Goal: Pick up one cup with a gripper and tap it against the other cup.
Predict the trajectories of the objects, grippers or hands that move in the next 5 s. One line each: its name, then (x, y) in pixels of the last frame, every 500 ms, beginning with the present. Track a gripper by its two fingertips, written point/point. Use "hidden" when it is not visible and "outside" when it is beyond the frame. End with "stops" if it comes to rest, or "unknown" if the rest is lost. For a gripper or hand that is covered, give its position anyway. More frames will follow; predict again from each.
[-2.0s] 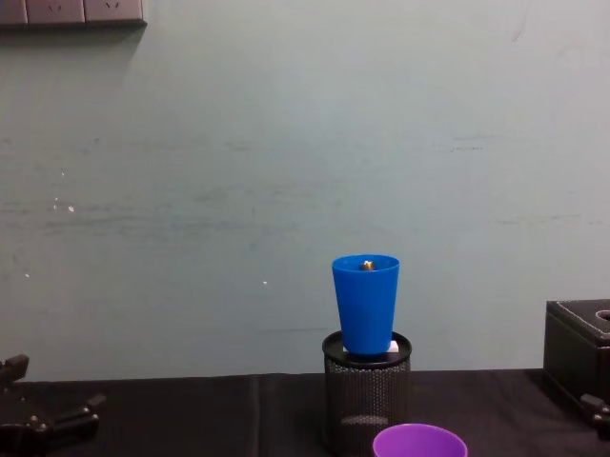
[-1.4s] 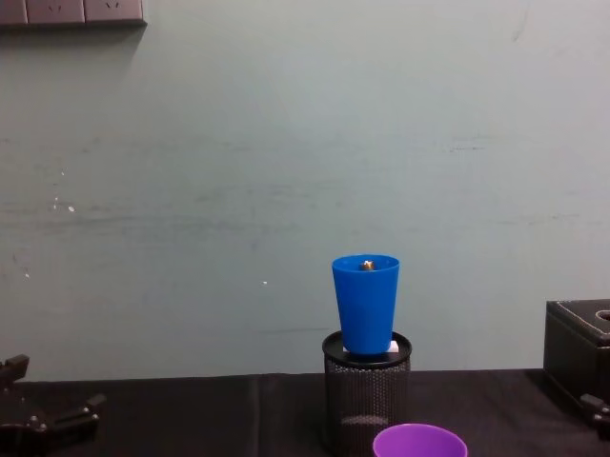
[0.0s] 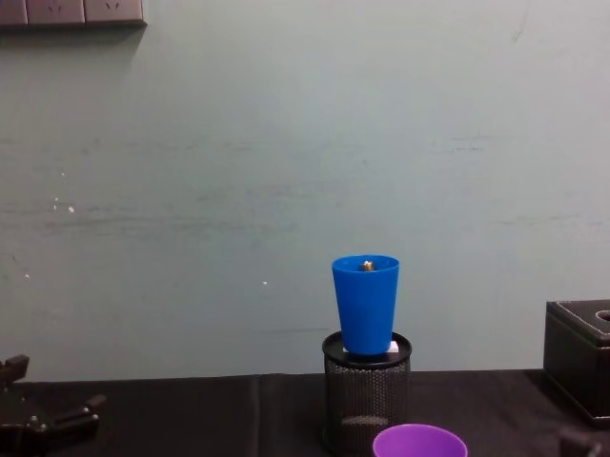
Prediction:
purple plastic cup: (419, 447) (419, 447) (419, 447) (419, 447) (419, 447) (419, 447) (419, 447) (417, 447) (414, 398) (402, 336) (402, 330)
robot's right gripper: (566, 437)/outside outside/(530, 454) outside/(464, 451) outside/(439, 434) outside/(434, 437) outside/(434, 441) outside/(431, 443) outside/(425, 446) (379, 388)/(421, 359) (368, 315)/(409, 293) (366, 292)/(407, 271)

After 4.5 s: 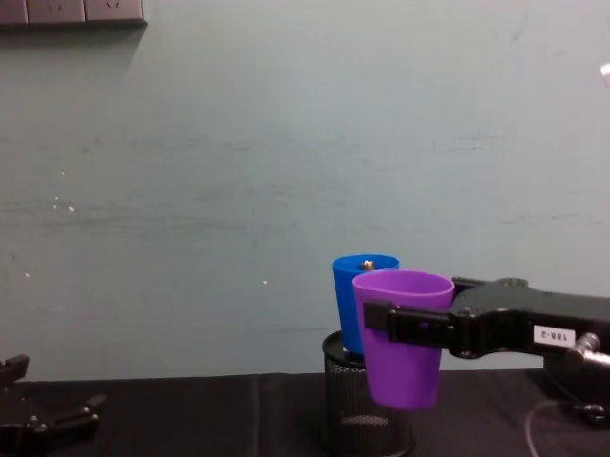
purple plastic cup: (402, 336) (402, 330) (402, 325) (401, 319) stops
robot's right gripper: (368, 315)/(409, 293) (366, 292)/(407, 271) stops

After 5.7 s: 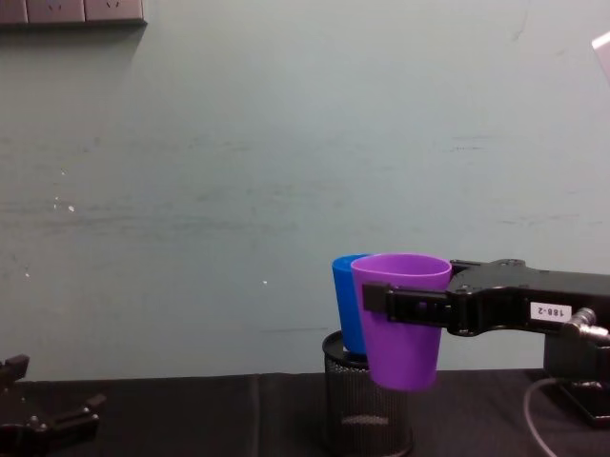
purple plastic cup: (401, 319) (401, 319) (401, 319) (401, 319) (394, 329) (386, 339) (383, 354) (384, 348) (386, 330) (385, 320) (384, 314)
robot's right gripper: (367, 297)/(408, 276) (367, 297)/(408, 275) (367, 297)/(408, 275) (367, 297)/(408, 276) (367, 297)/(408, 276) (361, 295)/(403, 274) (346, 342)/(388, 323) (352, 326)/(392, 311) (357, 306)/(397, 293) (356, 294)/(396, 284) (355, 290)/(395, 280)

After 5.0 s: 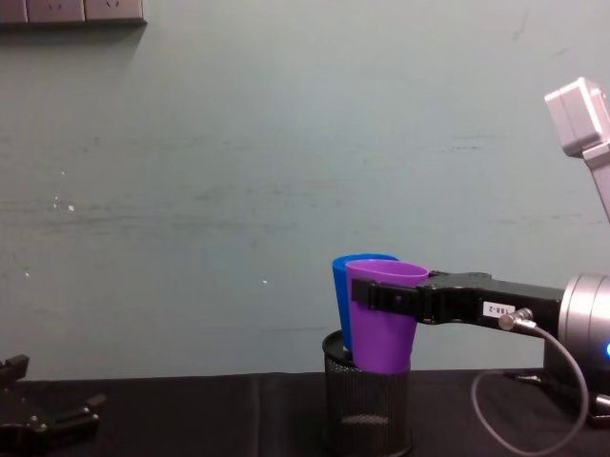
purple plastic cup: (384, 314) (385, 308) (386, 299) (386, 291) stops
robot's right gripper: (355, 290)/(395, 280) (354, 285)/(393, 273) (358, 276)/(397, 264) (359, 268)/(397, 257) stops

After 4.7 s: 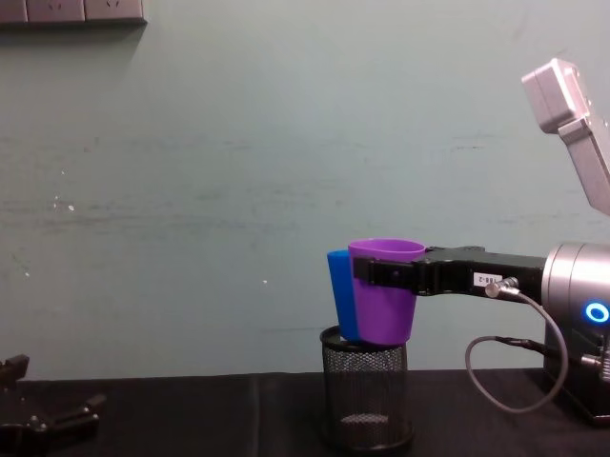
purple plastic cup: (385, 289) (385, 289) (385, 289) (385, 289) (385, 289) (385, 289) (385, 289) (377, 310) (390, 381) (413, 419) (432, 442)
robot's right gripper: (357, 267)/(396, 257) (357, 267)/(396, 257) (357, 267)/(396, 257) (357, 267)/(396, 257) (357, 267)/(396, 257) (357, 267)/(396, 257) (357, 267)/(396, 257) (341, 286)/(381, 271) (354, 367)/(397, 342) (392, 441)/(438, 411) outside/(440, 441)

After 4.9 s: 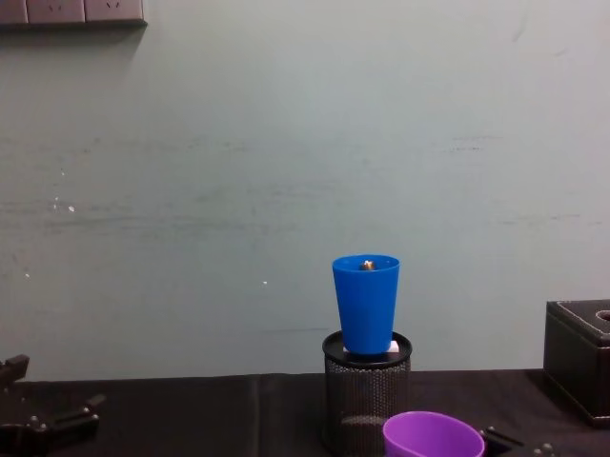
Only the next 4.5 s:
robot's right gripper: outside/(442, 436) outside/(438, 452) outside/(445, 449) (384, 445)/(450, 398) (449, 362)/(525, 330) (516, 393)/(602, 375) (514, 393)/(600, 374) stops

